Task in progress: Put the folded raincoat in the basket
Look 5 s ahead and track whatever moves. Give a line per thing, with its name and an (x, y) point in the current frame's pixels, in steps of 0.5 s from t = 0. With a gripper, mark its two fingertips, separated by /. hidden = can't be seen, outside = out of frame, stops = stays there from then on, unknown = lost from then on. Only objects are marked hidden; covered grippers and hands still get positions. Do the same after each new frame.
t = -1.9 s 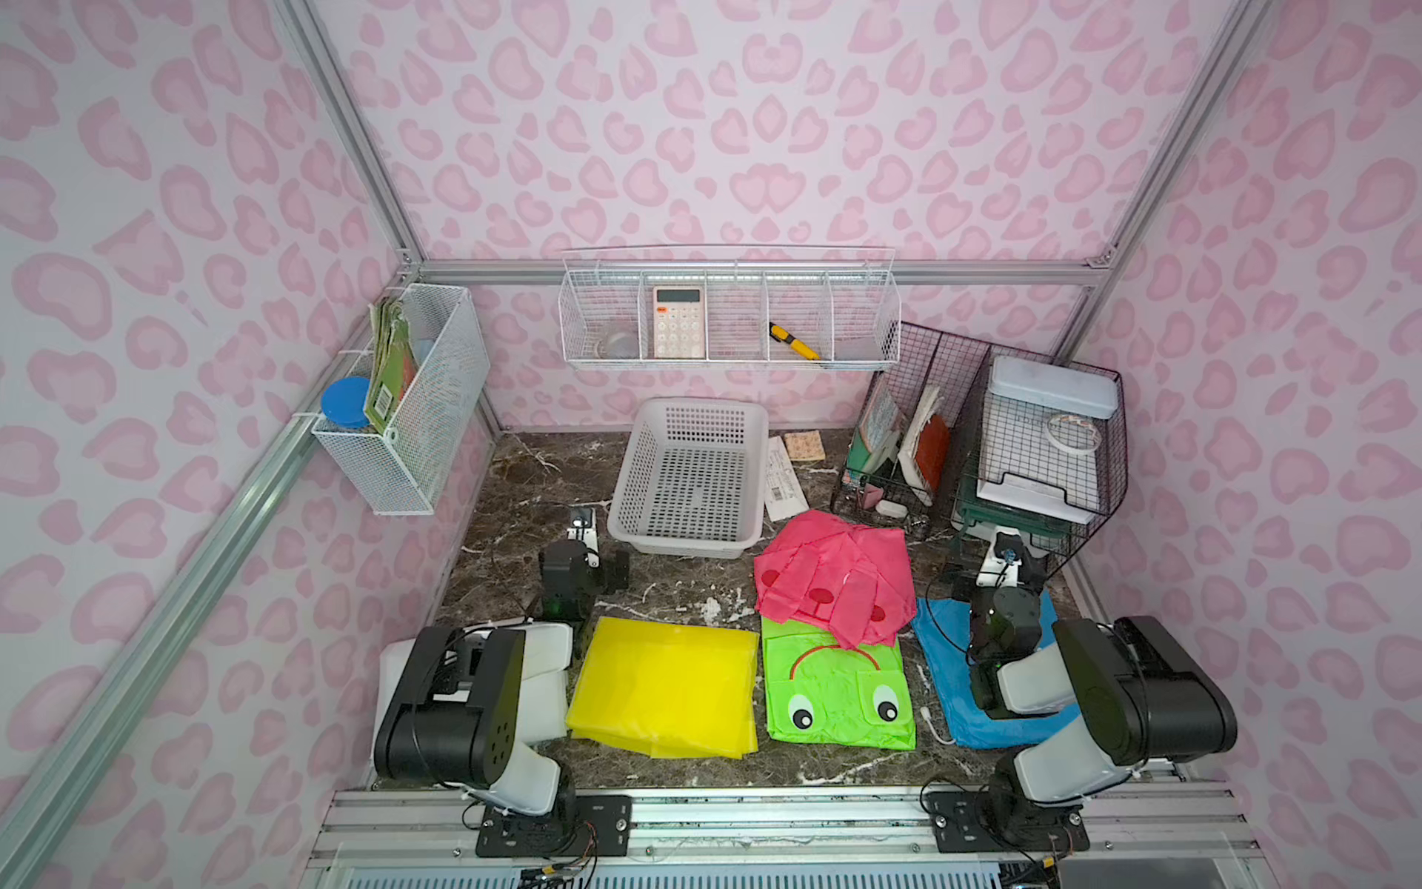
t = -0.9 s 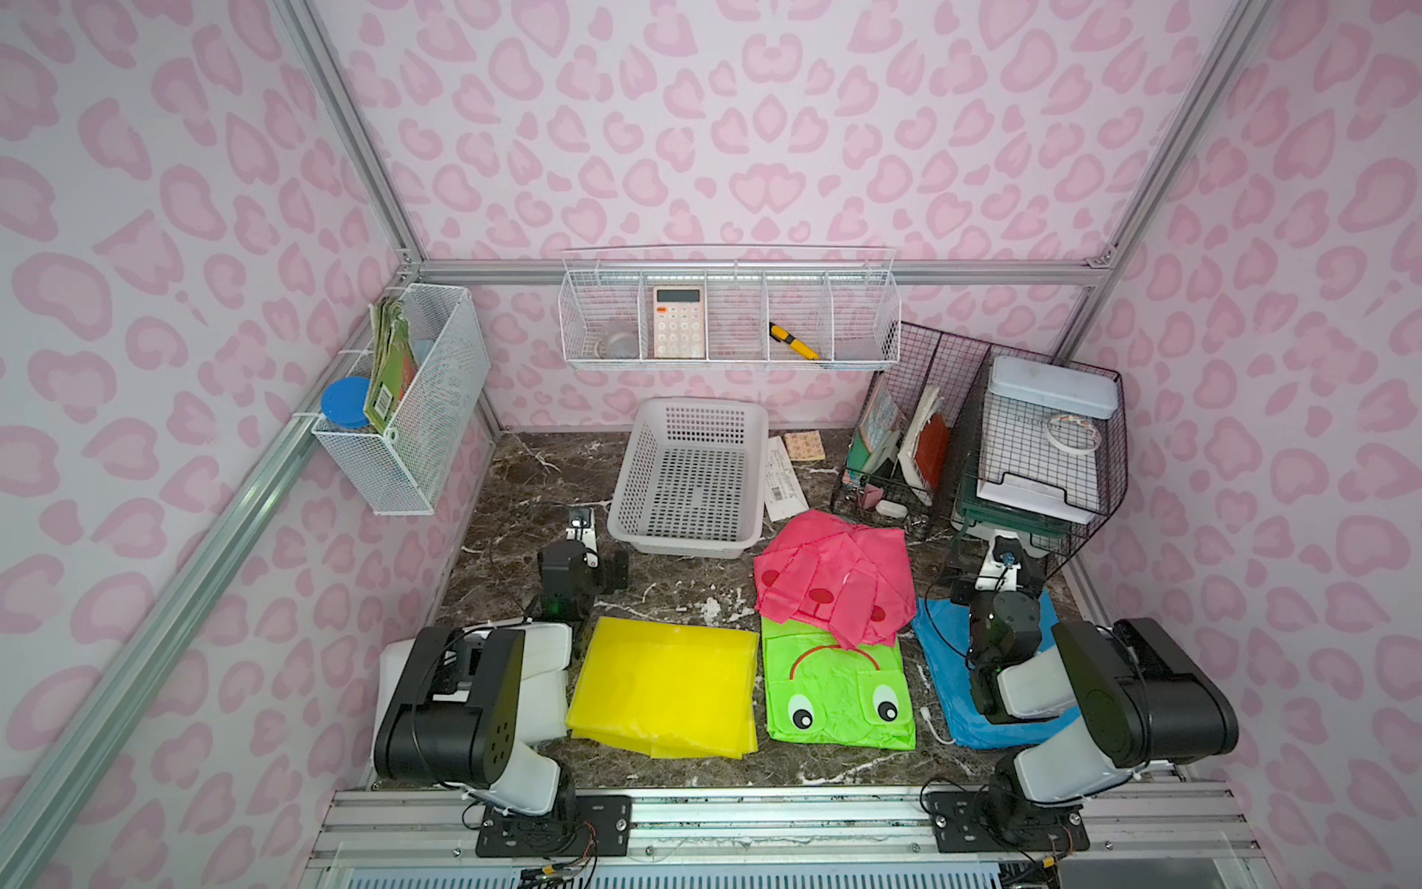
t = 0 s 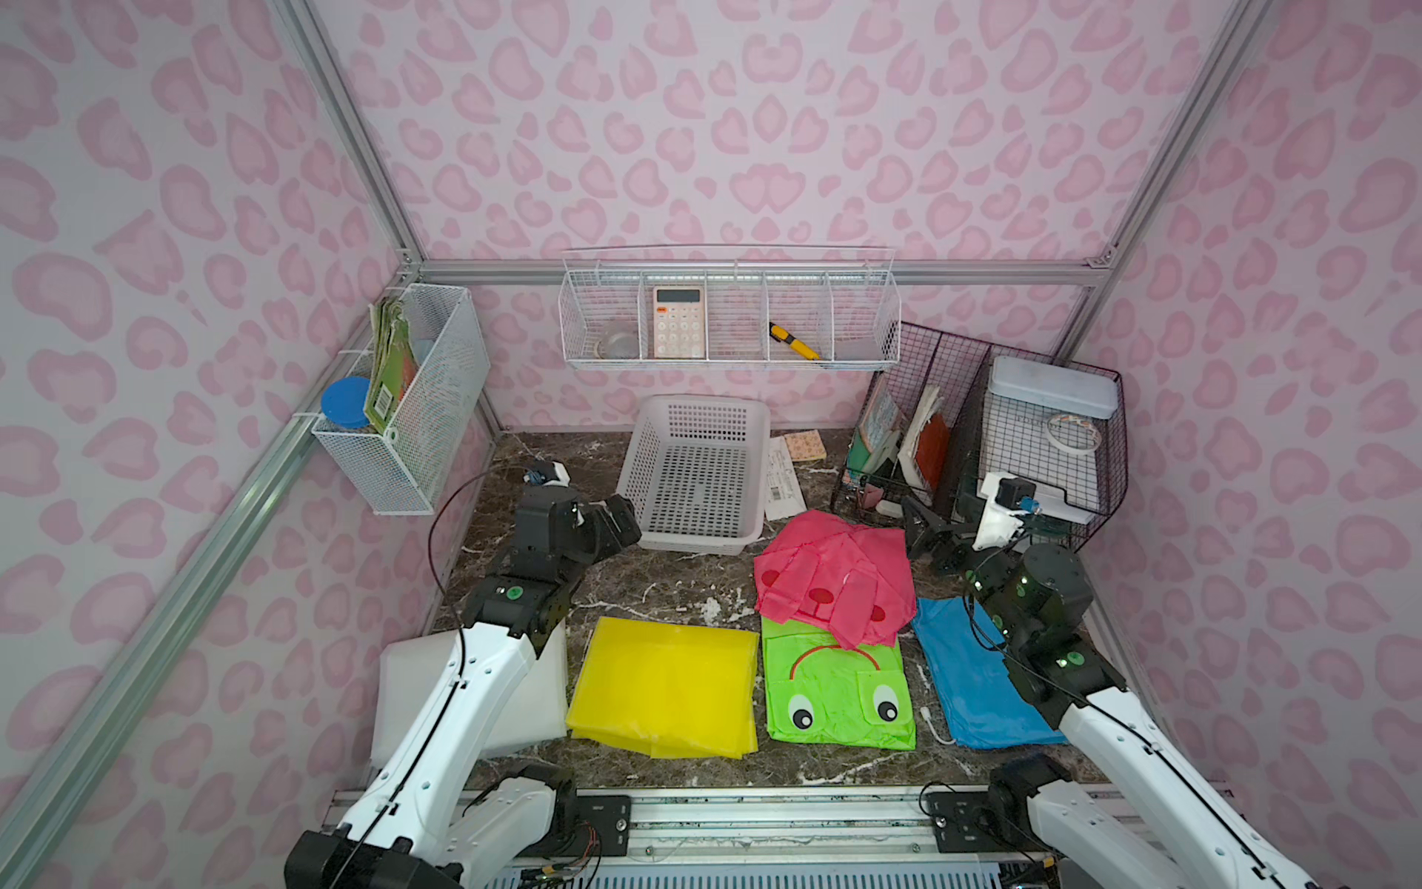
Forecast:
yellow folded raincoat: (664, 687) (664, 687) (669, 676) (677, 662) (680, 664) (678, 663) (674, 667) (673, 670) (673, 667) (668, 670) (654, 649)
robot's left gripper: (579, 529)/(631, 505) (555, 598)/(611, 572) (533, 655)/(587, 622) (587, 669)/(637, 638) (607, 696)/(655, 666) (603, 667)/(653, 638) (611, 612)/(661, 588) (577, 675)/(628, 647) (592, 682)/(628, 663) (617, 666)/(621, 664) (603, 645)/(604, 644)
robot's right gripper: (904, 500)/(958, 497) (726, 638)/(765, 592) (675, 671)/(703, 619) (696, 643)/(736, 605) (689, 627)/(727, 598) (699, 670)/(735, 636) (690, 707)/(722, 667) (698, 639)/(728, 620) (700, 647)/(721, 635) (700, 655)/(704, 653) (689, 638)/(691, 636)

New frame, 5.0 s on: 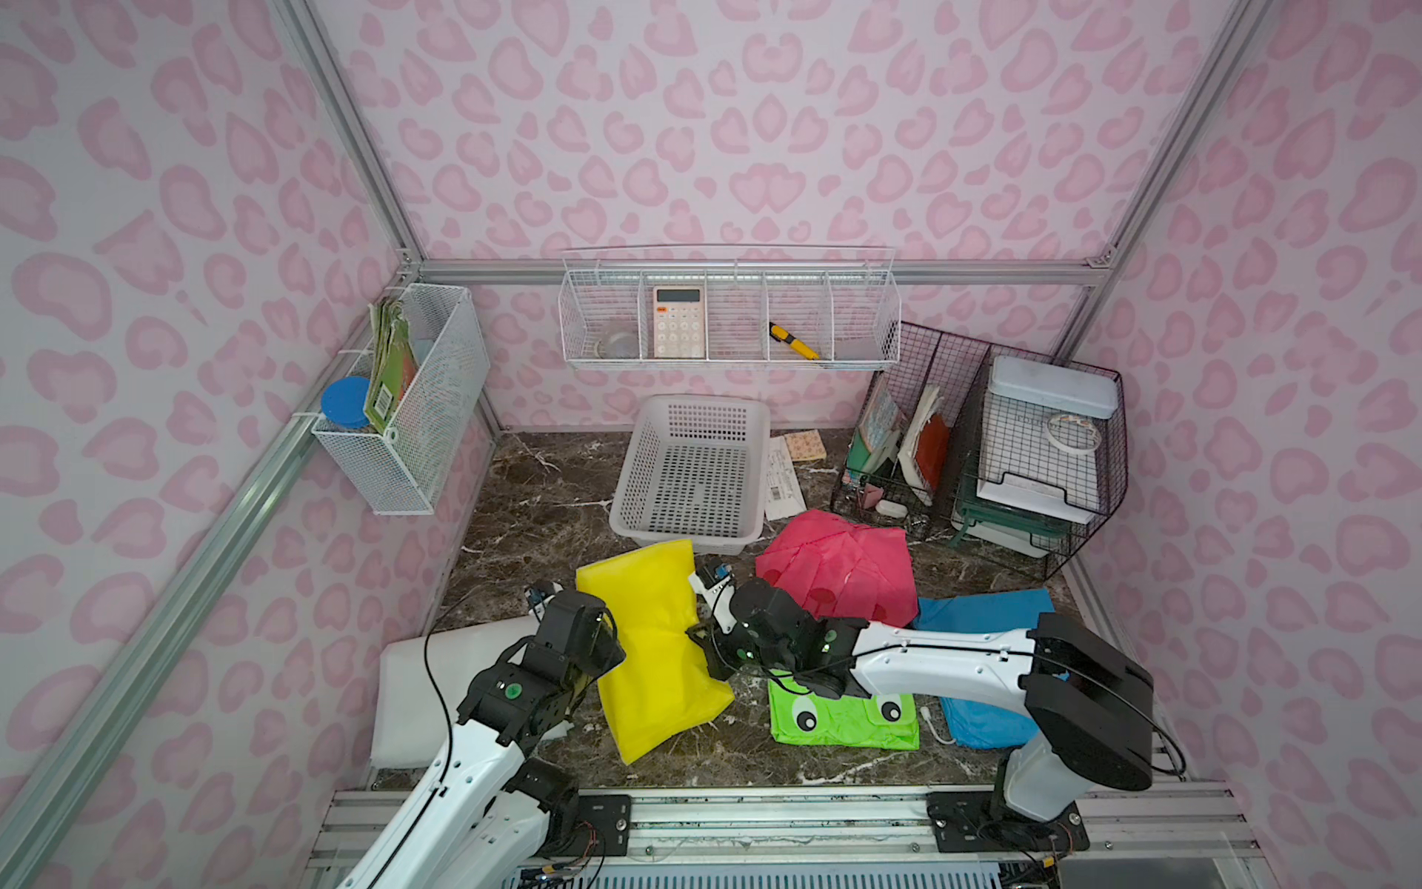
yellow folded raincoat: (653, 647) (673, 547) (696, 465) (696, 468) (701, 476) (705, 487) stops
robot's left gripper: (602, 642)/(604, 640) (634, 530)/(636, 530) (664, 444)/(666, 444) (676, 452)/(677, 452) (671, 462)/(680, 461) (667, 453)/(687, 450) (719, 494)/(739, 491) (714, 488)/(740, 484) (598, 539)/(640, 527) (501, 635)/(536, 604) (541, 659)/(571, 628)
robot's right gripper: (688, 634)/(690, 633) (706, 541)/(708, 540) (718, 466)/(719, 466) (716, 472)/(717, 472) (703, 477)/(726, 474) (717, 473)/(750, 469) (752, 495)/(787, 490) (765, 499)/(801, 493) (780, 549)/(818, 538) (772, 587)/(809, 572) (788, 591)/(827, 577)

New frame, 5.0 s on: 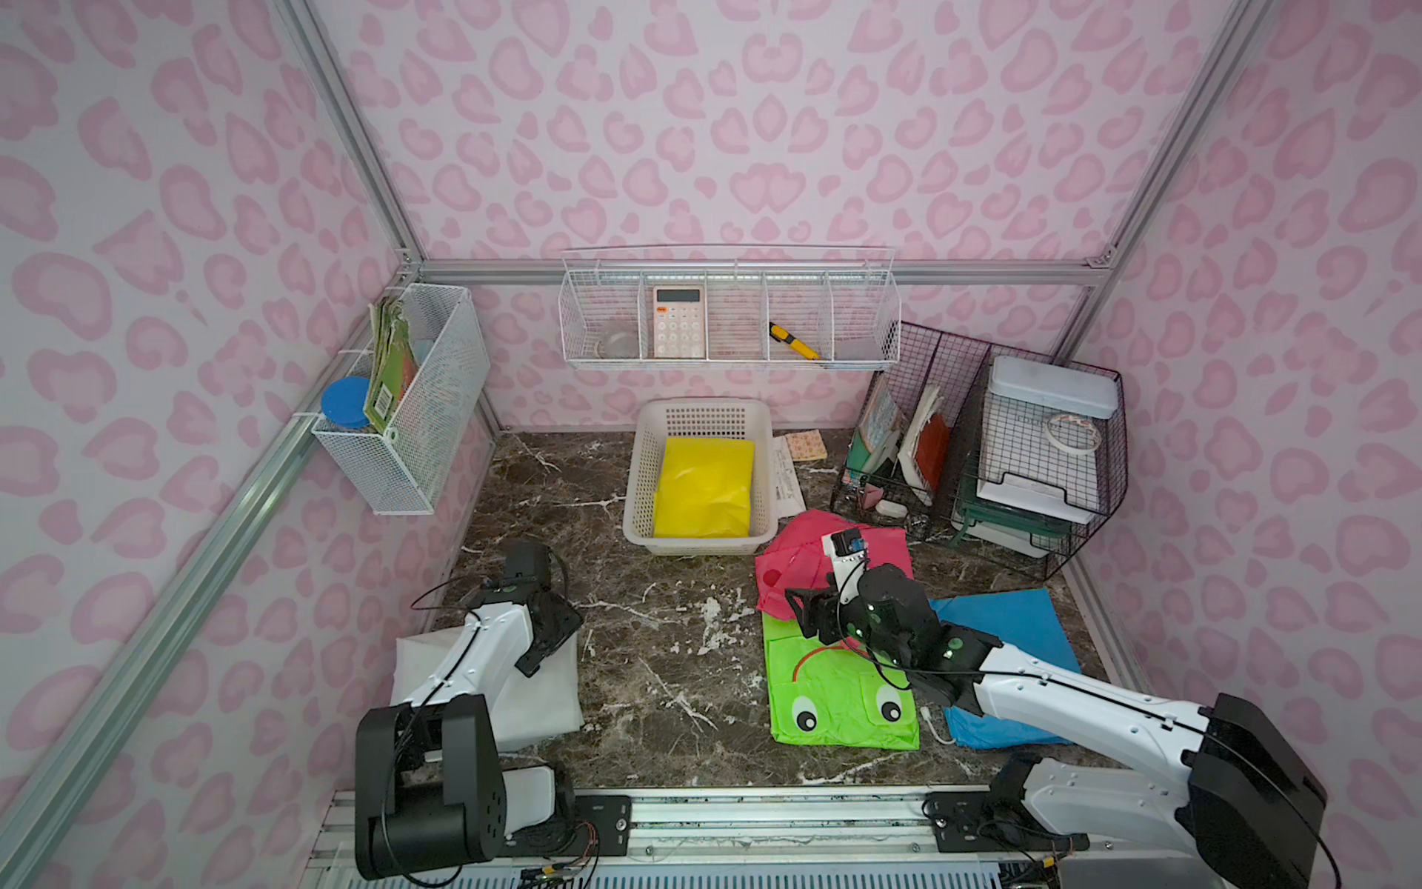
white folded raincoat: (484, 687) (551, 673) (635, 665) (641, 665) (644, 665) (646, 660) (647, 658) (649, 657) (648, 653) (647, 639) (654, 566)
robot's left gripper: (537, 657)/(567, 626) (602, 654)/(637, 631) (695, 652)/(736, 646) (568, 683)/(611, 663) (575, 689)/(614, 670) (573, 654)/(621, 632) (560, 685)/(608, 654) (584, 676)/(612, 657) (602, 660)/(607, 656) (591, 655)/(595, 652) (612, 560)/(616, 558)
robot's right gripper: (787, 592)/(826, 578) (797, 583)/(838, 570) (799, 585)/(841, 573) (708, 616)/(742, 593) (685, 668)/(712, 640) (675, 683)/(706, 648) (680, 635)/(712, 616) (681, 643)/(705, 632) (688, 637)/(693, 635) (680, 631)/(683, 630) (696, 554)/(699, 553)

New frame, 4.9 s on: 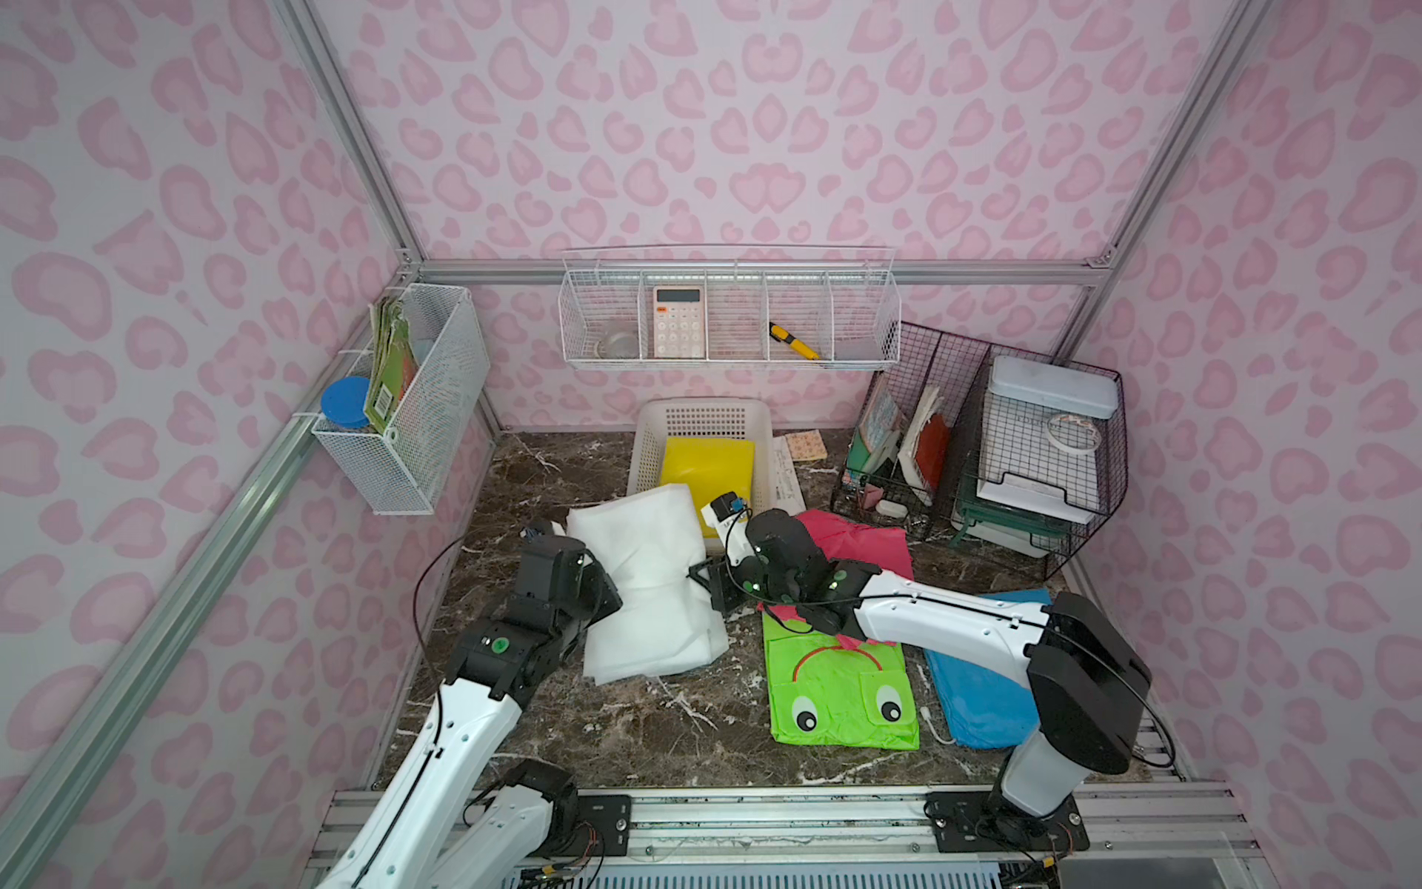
white folded raincoat: (647, 582) (685, 503) (701, 470) (705, 472) (710, 478) stops
robot's left gripper: (602, 583)/(606, 581) (652, 476)/(655, 474) (676, 458)/(679, 456) (676, 469)/(683, 467) (668, 468)/(694, 461) (670, 473)/(696, 465) (732, 452)/(758, 446) (740, 471)/(765, 467) (735, 464)/(762, 461) (697, 499)/(739, 494) (657, 614)/(704, 610)
robot's right gripper: (689, 573)/(692, 572) (724, 480)/(727, 480) (731, 468)/(733, 468) (727, 477)/(737, 476) (720, 468)/(749, 464) (732, 464)/(769, 459) (758, 478)/(796, 474) (781, 500)/(820, 495) (798, 497)/(838, 493) (837, 558)/(885, 557) (909, 607)/(960, 633)

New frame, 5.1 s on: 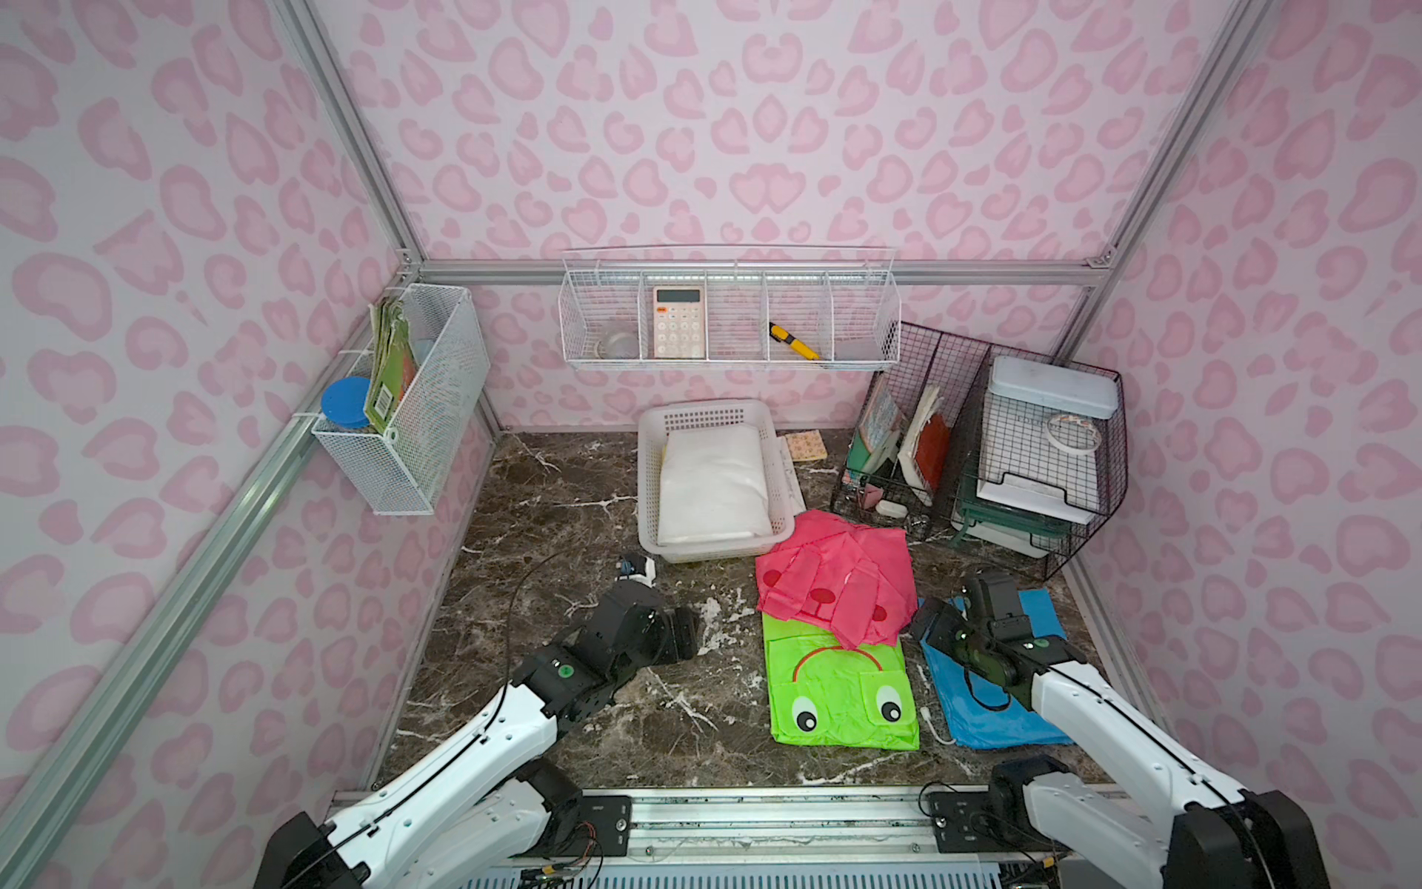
blue folded raincoat: (1004, 669) (961, 664) (915, 685) (909, 689) (909, 689) (911, 685) (923, 669) (955, 633) (951, 579) (861, 512) (759, 467)
green frog-face raincoat: (840, 680) (815, 677) (760, 670) stops
robot's left gripper: (650, 622)/(697, 618) (650, 640)/(698, 636) (694, 634)/(741, 637) (809, 663)/(852, 682) (830, 672)/(870, 689) (838, 671)/(867, 684) (859, 674)/(862, 676) (904, 639)/(907, 641) (906, 597)/(910, 598) (805, 524)/(808, 525) (704, 476)/(707, 477)
robot's right gripper: (914, 616)/(965, 645) (872, 627)/(918, 652) (821, 625)/(866, 644) (915, 611)/(969, 642) (947, 636)/(998, 675) (943, 642)/(982, 673) (957, 645)/(960, 648) (992, 580)/(996, 583) (1013, 542)/(1017, 544) (884, 476)/(888, 477) (771, 419)/(775, 419)

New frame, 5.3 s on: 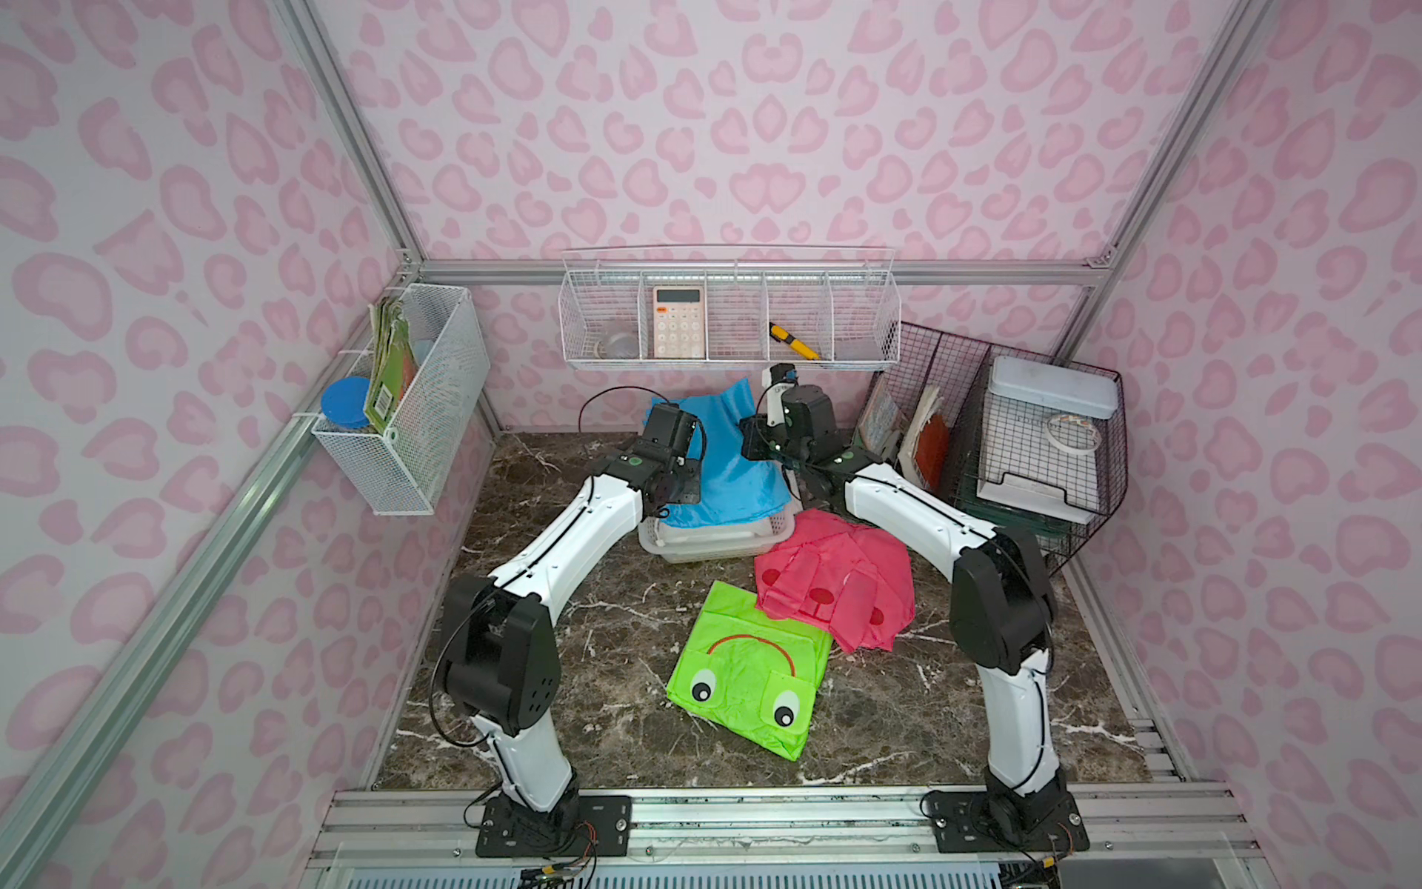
green frog-face raincoat: (751, 669) (751, 669) (751, 669) (751, 669) (751, 669) (751, 669) (751, 669) (751, 669) (746, 670) (730, 670) (702, 667)
robot's left gripper: (673, 479)/(676, 479) (672, 483)/(675, 483) (665, 489)/(671, 488) (647, 478)/(672, 474) (669, 477)/(696, 471) (675, 488)/(700, 481) (644, 485)/(677, 474) (642, 626)/(682, 619) (678, 703)/(717, 700) (641, 690)/(676, 680) (614, 665)/(649, 652)
robot's right gripper: (742, 422)/(745, 422) (741, 438)/(744, 438) (737, 445)/(746, 446) (732, 428)/(765, 427) (716, 453)/(745, 452) (719, 464)/(746, 463) (732, 460)/(765, 456) (764, 607)/(796, 593) (776, 663)/(806, 648) (747, 696)/(774, 674) (714, 681)/(741, 655)

